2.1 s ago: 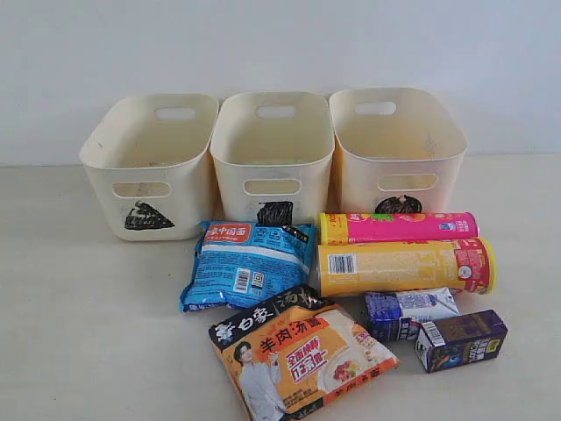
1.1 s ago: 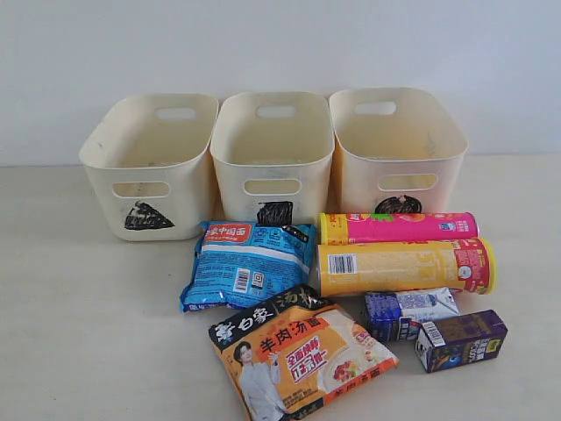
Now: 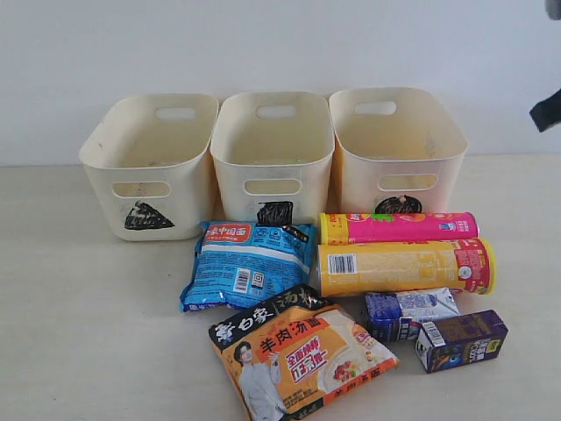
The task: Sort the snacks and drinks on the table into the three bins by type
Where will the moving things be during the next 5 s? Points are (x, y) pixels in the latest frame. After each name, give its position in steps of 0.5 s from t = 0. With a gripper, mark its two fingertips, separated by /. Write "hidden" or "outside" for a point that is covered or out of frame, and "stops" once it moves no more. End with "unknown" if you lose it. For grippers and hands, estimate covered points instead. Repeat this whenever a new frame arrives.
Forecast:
purple juice carton: (461, 340) (461, 340) (461, 340) (461, 340) (459, 339) (472, 333) (361, 160) (336, 99) (296, 108) (267, 196) (267, 196)
robot's right gripper: outside (527, 234)/(527, 234) (500, 354)/(497, 291) (482, 367)/(472, 305) (462, 356)/(454, 311) (483, 334)/(481, 309) (376, 167)/(390, 153) (317, 124)/(333, 115) (299, 116)/(314, 108) (279, 102)/(315, 82) (322, 225)/(322, 225)

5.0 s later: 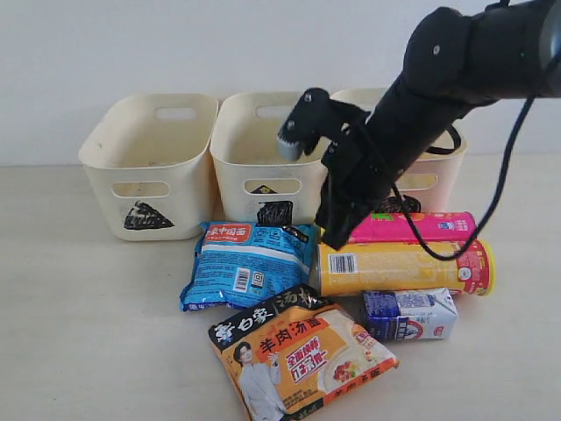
orange noodle packet: (300, 353) (300, 353) (300, 353) (300, 353) (300, 353) (293, 337) (286, 317) (278, 298) (267, 272) (263, 228) (316, 133)
yellow chips can: (405, 268) (406, 271) (406, 271) (406, 271) (406, 271) (408, 269) (410, 264) (414, 261) (420, 263) stops
robot's right gripper: (322, 225)/(322, 225) (332, 354)/(332, 354) (323, 302)/(323, 302) outside/(322, 379) outside/(323, 357) (304, 403)/(286, 316) (309, 365)/(311, 316) (302, 355)/(303, 322) (284, 316)/(293, 286) (278, 266)/(290, 236) (329, 173)/(344, 142)

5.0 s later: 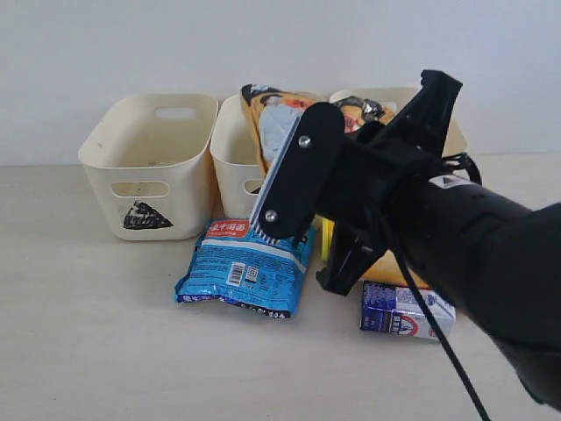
orange noodle packet: (316, 133) (400, 54) (419, 57) (398, 100) (393, 137) (382, 167) stops
robot's right gripper: (329, 173)/(344, 142) (403, 49)/(427, 24) (418, 46)/(440, 37) (387, 93)/(406, 88) (380, 119)/(408, 114) (391, 85)/(392, 85) (415, 117)/(415, 117) (509, 214)/(509, 214) (383, 262)/(407, 204) (341, 282)/(359, 219) (350, 289)/(360, 226)

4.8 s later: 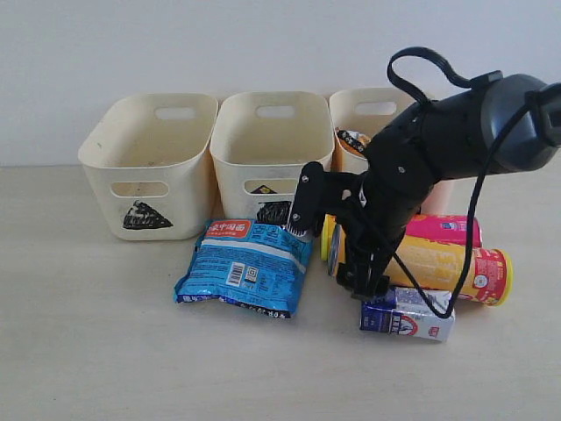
yellow chips can: (420, 263) (420, 263) (422, 243) (420, 206) (373, 140) (266, 82) (181, 68) (133, 95) (147, 126) (157, 155) (158, 159)
robot's right gripper: (353, 286)/(363, 222) (349, 280)/(358, 234) (354, 276)/(363, 229) (365, 195)/(381, 143) (318, 113)/(361, 70) outside (110, 7)/outside (86, 76)/(137, 44) (129, 117)/(180, 89) (120, 97)/(183, 65) (142, 96)/(143, 96)

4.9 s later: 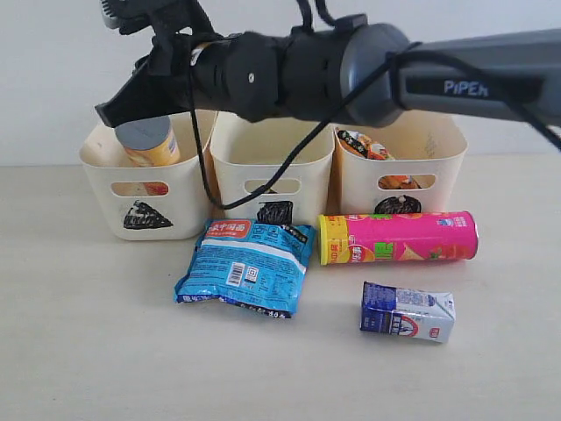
blue noodle packet: (246, 268) (246, 268) (246, 268) (246, 268) (246, 268) (246, 268) (246, 268) (246, 268) (251, 262) (257, 256) (230, 258)
robot's right gripper: (138, 82)/(142, 79) (229, 186)/(230, 186) (292, 208)/(293, 207) (401, 265)/(401, 265) (321, 315)/(336, 278) (222, 322)/(241, 248) (226, 324)/(240, 255) (222, 304)/(235, 242) (247, 288)/(262, 230) (254, 273)/(258, 256) (212, 288)/(219, 269)

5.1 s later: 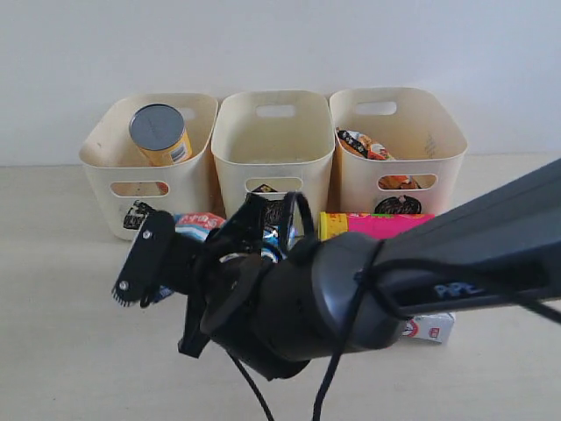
blue noodle packet: (224, 259) (210, 175) (338, 77) (397, 73) (398, 103) (406, 137) stops
robot's right gripper: (205, 266)/(214, 247) (200, 158)/(217, 137) (331, 52)/(353, 36) (396, 68)/(413, 60) (385, 98)/(400, 92) (372, 104)/(417, 88) (440, 74)/(441, 74) (493, 80)/(494, 79) (385, 63)/(386, 62) (315, 99)/(316, 99) (410, 248)/(411, 247)

